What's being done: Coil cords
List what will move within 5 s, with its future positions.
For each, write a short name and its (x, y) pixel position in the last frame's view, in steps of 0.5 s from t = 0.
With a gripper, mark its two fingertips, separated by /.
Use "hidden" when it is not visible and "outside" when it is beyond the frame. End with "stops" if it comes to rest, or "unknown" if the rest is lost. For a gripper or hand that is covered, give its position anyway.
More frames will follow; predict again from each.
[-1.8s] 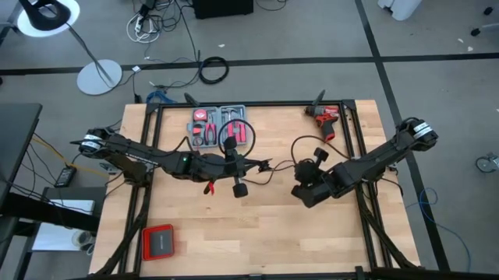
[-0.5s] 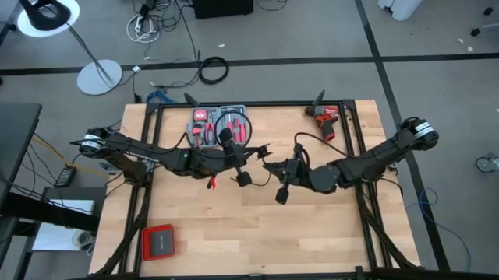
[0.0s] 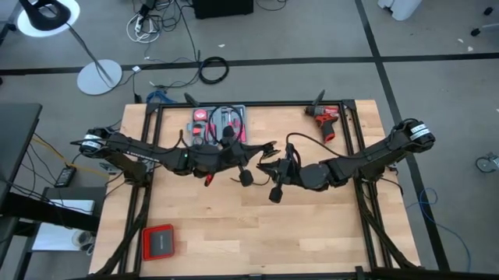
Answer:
thin black cord: (258, 170) (260, 170) (257, 176) (253, 182) (251, 185) (252, 184) (253, 184) (253, 184) (257, 180) (271, 170) (270, 169)
robot's left gripper: (263, 147)/(263, 147) (266, 153)/(266, 153) (266, 153)/(266, 153) (266, 154)/(266, 154) (266, 154)/(266, 154) (265, 151)/(265, 151) (265, 152)/(265, 152) (265, 151)/(265, 151) (265, 157)/(265, 157) (261, 170)/(261, 170) (255, 165)/(255, 165)
robot's right gripper: (258, 166)/(258, 165) (266, 166)/(266, 165) (270, 171)/(271, 168) (273, 193)/(274, 190) (274, 199)/(275, 195) (262, 208)/(263, 200) (259, 211)/(259, 204) (260, 205)/(260, 205) (271, 190)/(271, 190) (288, 172)/(288, 172) (302, 169)/(302, 169)

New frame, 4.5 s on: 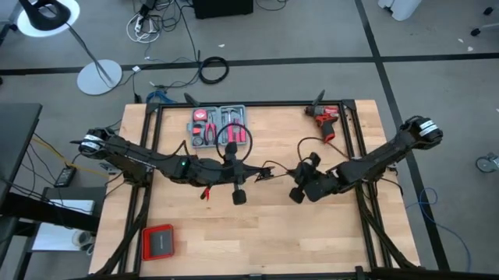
thin black cord: (271, 170) (270, 169) (269, 167) (268, 165) (264, 163) (261, 161) (261, 161) (262, 163) (266, 160) (271, 156) (273, 153)
robot's left gripper: (261, 170)/(261, 170) (255, 165)/(255, 165) (249, 160)/(249, 160) (251, 155)/(251, 155) (252, 154)/(252, 154) (257, 154)/(257, 154) stops
robot's right gripper: (288, 172)/(288, 172) (302, 169)/(302, 169) (292, 173)/(292, 173) (280, 175)/(280, 175) (262, 171)/(262, 171) (250, 173)/(250, 173) (259, 170)/(259, 170) (267, 169)/(267, 169) (275, 170)/(275, 170) (288, 155)/(288, 155) (297, 149)/(297, 149)

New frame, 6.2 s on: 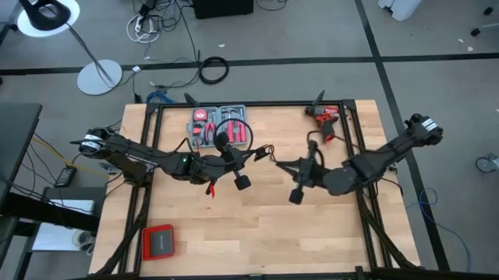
thin black cord: (267, 153) (262, 159) (260, 159) (258, 157) (264, 157) (269, 157) (270, 158) (270, 159) (270, 162) (267, 169) (267, 168)
robot's left gripper: (254, 151)/(254, 151) (252, 151)/(252, 151) (253, 150)/(253, 150) (256, 150)/(256, 150) (260, 152)/(260, 152) (261, 156)/(261, 156) stops
robot's right gripper: (277, 164)/(277, 164) (277, 160)/(277, 160) (266, 162)/(266, 162) (255, 164)/(255, 164) (265, 164)/(265, 164) (279, 162)/(279, 162) (281, 161)/(281, 161) (275, 167)/(275, 167) (276, 168)/(277, 165) (280, 178)/(282, 174) (277, 194)/(278, 191)

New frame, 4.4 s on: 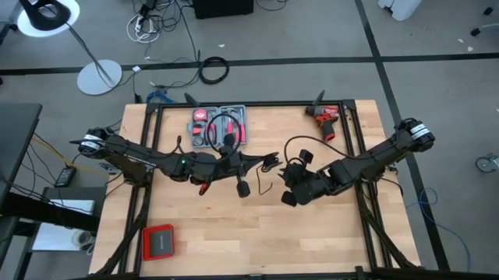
thin black cord: (267, 169) (267, 169) (267, 167) (267, 167) (267, 167) (267, 167) (267, 167) (271, 166) (272, 160) (266, 159) (262, 162)
robot's right gripper: (279, 174)/(281, 170) (278, 193)/(279, 189) (272, 193)/(273, 186) (263, 194)/(265, 187) (260, 194)/(261, 187) (257, 196)/(258, 188) (259, 191)/(259, 190) (277, 174)/(277, 174) (292, 160)/(292, 160) (277, 172)/(278, 171) (256, 177)/(256, 176)

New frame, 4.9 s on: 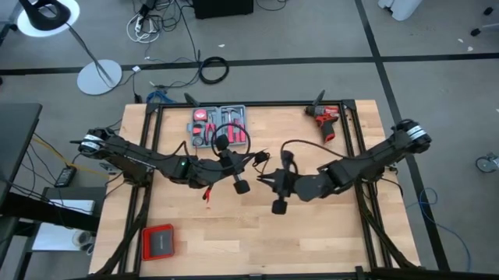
thin black cord: (261, 162) (265, 161) (268, 160) (271, 160) (270, 165) (262, 174) (257, 177) (260, 178) (262, 176) stops
robot's left gripper: (255, 154)/(255, 154) (258, 155)/(258, 155) (261, 153)/(261, 153) (262, 160)/(262, 160) (260, 163)/(260, 163) (253, 171)/(253, 171) (253, 171)/(253, 171) (256, 170)/(256, 170) stops
robot's right gripper: (258, 177)/(258, 177) (253, 169)/(253, 169) (265, 164)/(265, 164) (280, 161)/(281, 160) (279, 166)/(280, 165) (277, 186)/(278, 184) (272, 196)/(273, 193) (265, 200)/(266, 197) (263, 201)/(264, 196) (264, 201)/(265, 196) (266, 198)/(266, 194)

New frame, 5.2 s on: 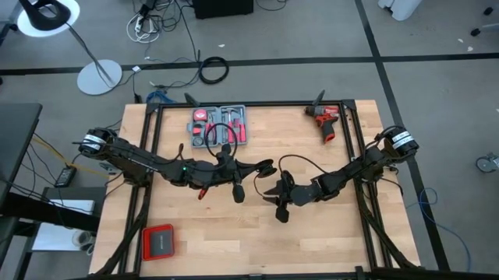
thin black cord: (264, 173) (264, 173) (265, 172) (267, 170) (267, 170) (265, 169) (264, 165) (264, 163) (264, 169) (268, 187) (268, 195)
robot's left gripper: (258, 166)/(258, 166) (259, 165)/(259, 165) (259, 165)/(259, 165) (258, 169)/(258, 169) (256, 169)/(256, 169) (256, 168)/(256, 168) (255, 162)/(255, 162) (257, 159)/(257, 159) (256, 170)/(256, 170) (262, 188)/(262, 188) (261, 197)/(261, 197)
robot's right gripper: (264, 198)/(265, 194) (262, 196)/(263, 192) (264, 194)/(264, 194) (284, 173)/(284, 173) (290, 167)/(290, 167) (271, 177)/(271, 177) (256, 177)/(257, 177) (256, 171)/(256, 171) (270, 177)/(270, 177) (275, 192)/(275, 192) (277, 203)/(277, 202)

